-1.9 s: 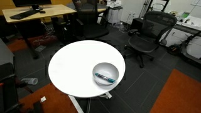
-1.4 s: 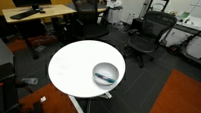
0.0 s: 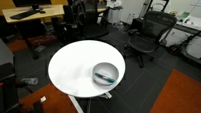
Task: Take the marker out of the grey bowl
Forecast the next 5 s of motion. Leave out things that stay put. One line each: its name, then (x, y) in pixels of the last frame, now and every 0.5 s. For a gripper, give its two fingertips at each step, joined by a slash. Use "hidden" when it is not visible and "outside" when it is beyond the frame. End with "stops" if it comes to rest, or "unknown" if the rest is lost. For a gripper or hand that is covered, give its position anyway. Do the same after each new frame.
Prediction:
gripper: (78, 32)/(84, 24) (88, 47)/(95, 38) (94, 57)/(101, 47) (97, 65)/(103, 56) (99, 69)/(105, 60) (100, 74)/(106, 65) (102, 78)/(107, 68) (102, 80)/(108, 70) (102, 81)/(108, 72) (103, 82)/(108, 73) (105, 81)/(107, 77)

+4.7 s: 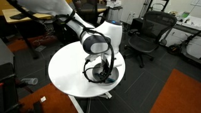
teal marker: (105, 78) (105, 77) (106, 75) (105, 72) (101, 62) (98, 53) (86, 48) (79, 46) (79, 48) (80, 52) (83, 54)
gripper: (104, 82)/(108, 75) (105, 80)/(106, 78) (105, 79)/(106, 78) (107, 74)/(108, 73) (107, 64)/(108, 63) (99, 55)/(100, 53) (86, 50)/(87, 49) (79, 47)/(80, 46) (79, 50)/(80, 48) (80, 54)/(82, 53) (81, 55)/(84, 52)

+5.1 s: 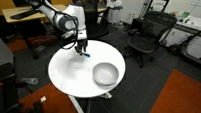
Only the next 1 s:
gripper: (81, 55)/(85, 52) (81, 52)/(87, 46) (81, 51)/(87, 45)

